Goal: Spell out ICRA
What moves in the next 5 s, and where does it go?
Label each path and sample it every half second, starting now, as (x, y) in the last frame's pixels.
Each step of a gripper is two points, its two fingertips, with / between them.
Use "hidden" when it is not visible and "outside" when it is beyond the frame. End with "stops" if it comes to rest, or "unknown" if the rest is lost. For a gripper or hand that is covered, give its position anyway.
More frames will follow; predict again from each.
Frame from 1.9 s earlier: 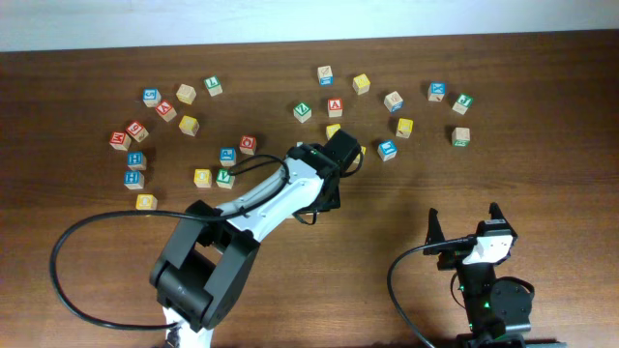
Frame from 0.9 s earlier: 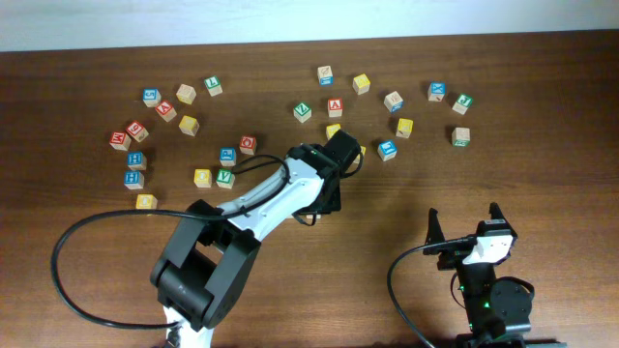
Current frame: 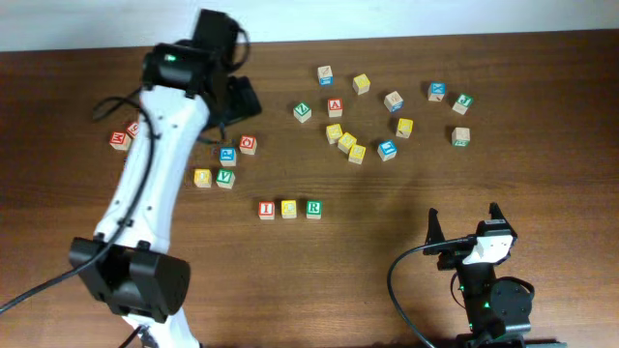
red letter A block: (335, 107) (335, 107) (335, 107) hidden hidden hidden hidden (350, 190) (344, 201) (340, 208) (340, 208)
robot's left gripper: (201, 129)/(249, 110) (132, 166)/(178, 137) stops
robot's right gripper: (433, 211)/(483, 208) (414, 217)/(457, 207) (480, 207)/(545, 166) (309, 74)/(347, 52) (315, 112)/(341, 107) (325, 106)/(338, 104) (327, 103)/(334, 102) (384, 132)/(394, 132) (333, 205)/(341, 205) (332, 207)/(342, 207) (328, 204)/(345, 203)

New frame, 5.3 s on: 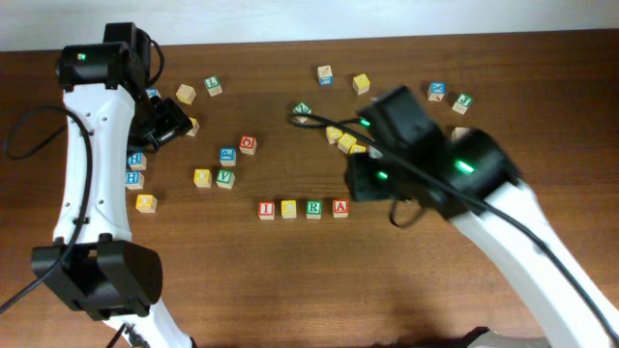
red letter I block: (267, 210) (267, 210) (267, 210) (267, 210) (267, 210) (269, 211) (277, 213) (280, 213) (280, 214) hidden hidden
red letter A block: (340, 208) (340, 208) (340, 208) (340, 208) (340, 208) (338, 208) (331, 209) (324, 209) stops
robot's left gripper: (132, 167)/(178, 138) (132, 167)/(178, 138) (132, 167)/(178, 138) (192, 184)/(225, 172) (229, 202)/(229, 202) (250, 208)/(250, 208) (265, 211)/(265, 211) (270, 213)/(270, 213) (253, 222)/(253, 222) (279, 241)/(279, 241) (278, 230)/(278, 230)
robot's right gripper: (344, 178)/(372, 176) (357, 209)/(413, 204) (364, 176)/(371, 176) (387, 171)/(399, 172) (377, 187)/(377, 187) (354, 206)/(354, 206) (339, 209)/(339, 209) (331, 207)/(332, 207) (334, 207)/(335, 208) (376, 197)/(380, 197) (383, 194)/(388, 195)

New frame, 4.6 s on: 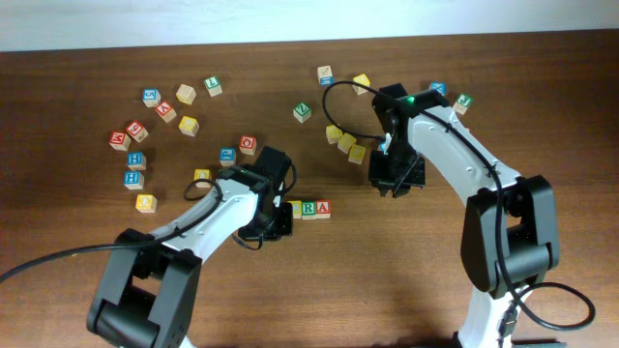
robot's left gripper: (277, 237)/(277, 237) (278, 230)/(278, 230) (280, 225)/(280, 225) (277, 227)/(277, 227) (251, 211)/(251, 211) (262, 215)/(262, 215) (264, 216)/(264, 216) (265, 218)/(265, 218) (226, 217)/(226, 217) (215, 220)/(215, 220) (215, 222)/(215, 222)
robot's right gripper: (382, 195)/(387, 195) (383, 194)/(388, 195) (383, 194)/(388, 194) (383, 193)/(387, 193) (348, 201)/(349, 201) (332, 205)/(332, 205) (326, 207)/(326, 207) (335, 212)/(336, 212) (303, 233)/(303, 233) (301, 230)/(301, 230) (307, 232)/(307, 232)

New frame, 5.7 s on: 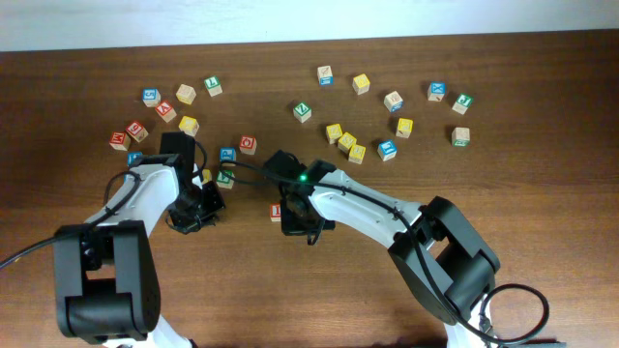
robot's left gripper: (215, 222)/(215, 222) (237, 222)/(237, 222) (260, 213)/(260, 213) (266, 214)/(266, 214) (267, 214)/(267, 214) (267, 214)/(267, 214) (265, 214)/(265, 214) (227, 194)/(227, 194) (179, 226)/(230, 211) stops
robot's right gripper: (302, 228)/(303, 228) (328, 203)/(328, 203) (342, 208)/(342, 208) (331, 211)/(331, 211) (329, 211)/(329, 211) (329, 212)/(329, 212) (330, 211)/(332, 212) (370, 200)/(374, 200) (409, 261)/(461, 261) (409, 262)/(462, 262) (424, 228)/(474, 225)

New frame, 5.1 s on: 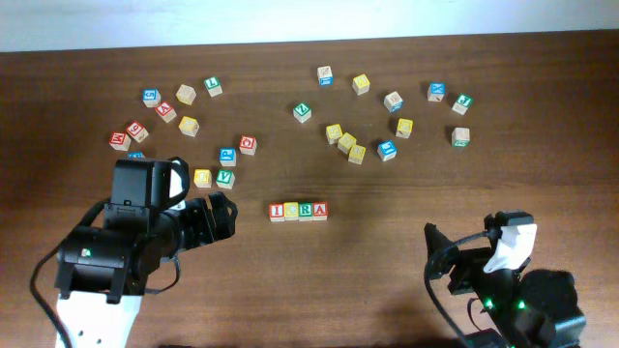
robot's left gripper: (179, 227)/(230, 211) (179, 227)/(230, 211) (179, 227)/(230, 211) (179, 227)/(230, 211) (179, 227)/(230, 211) (175, 239)/(227, 222) (158, 266)/(209, 252) (148, 238)/(194, 222) (140, 232)/(184, 214) (136, 228)/(187, 215) (145, 225)/(197, 217)
robot's right gripper: (428, 227)/(478, 222) (434, 212)/(482, 207) stops

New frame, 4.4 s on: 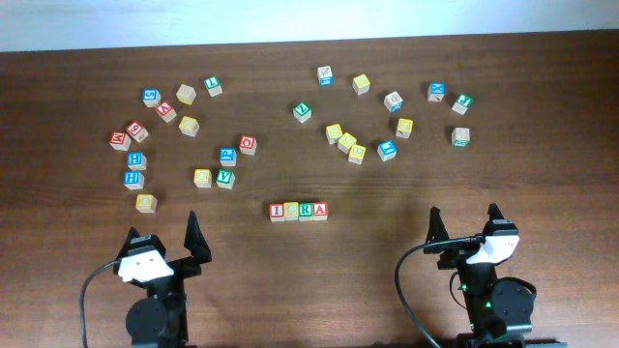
robot's left gripper: (136, 229)/(187, 214) (144, 225)/(196, 216) stops

